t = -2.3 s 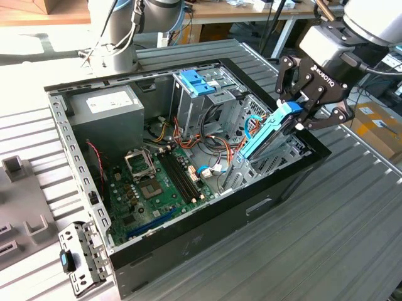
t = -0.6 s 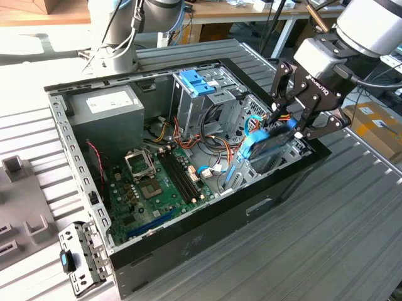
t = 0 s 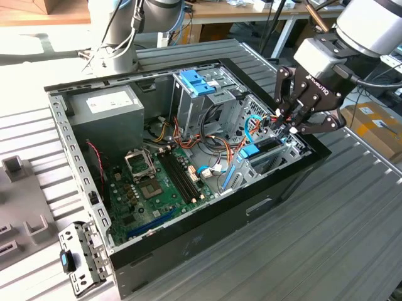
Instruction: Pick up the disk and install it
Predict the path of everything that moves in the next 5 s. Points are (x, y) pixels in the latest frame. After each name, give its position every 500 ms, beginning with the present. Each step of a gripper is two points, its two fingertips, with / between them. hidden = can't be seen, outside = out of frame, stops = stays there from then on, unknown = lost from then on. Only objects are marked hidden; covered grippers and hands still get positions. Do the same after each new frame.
gripper: (277, 126)/(284, 135) (280, 131)/(281, 131) (280, 131)/(281, 131) (281, 130)/(281, 131) (285, 129)/(285, 129) (289, 127)/(290, 127) (292, 126)/(292, 127) stops

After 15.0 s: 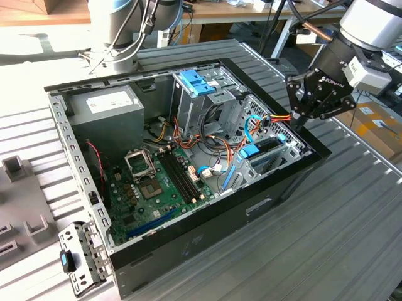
gripper: (296, 125)/(296, 125) (291, 124)/(301, 127) (290, 123)/(302, 127) (292, 122)/(305, 126) (294, 120)/(306, 123) (294, 116)/(306, 119) (293, 116)/(305, 119) stops

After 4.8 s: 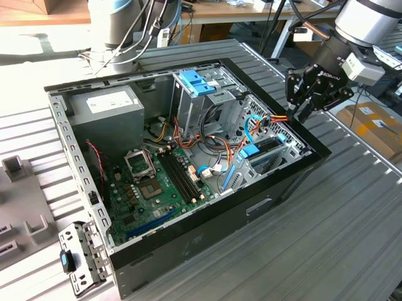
gripper: (290, 115)/(302, 118) (290, 115)/(302, 118) (292, 116)/(300, 118) (294, 116)/(297, 117) (294, 116)/(298, 117) (294, 112)/(298, 113) (294, 110)/(297, 111) (294, 109)/(297, 110) (294, 109)/(297, 110) (291, 110)/(294, 111) (287, 113)/(291, 113)

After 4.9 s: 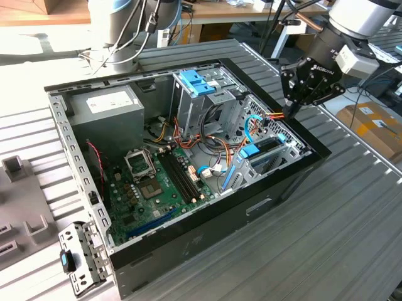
red and yellow power cable: (259, 123) (258, 123) (257, 123) (256, 123) (254, 124) (252, 126) (249, 127) (246, 129) (241, 131) (239, 132) (238, 132)
blue SATA cable: (250, 127) (250, 127) (250, 127) (250, 127) (250, 127) (248, 127) (247, 128) (246, 130) (243, 131) stops
gripper: (288, 112)/(291, 113) (287, 113)/(290, 114) (286, 113)/(289, 114) (285, 114)/(288, 115) (282, 115)/(286, 116) (279, 116)/(282, 117) (277, 118)/(280, 119) (274, 121)/(277, 122) (267, 124)/(271, 125) stops

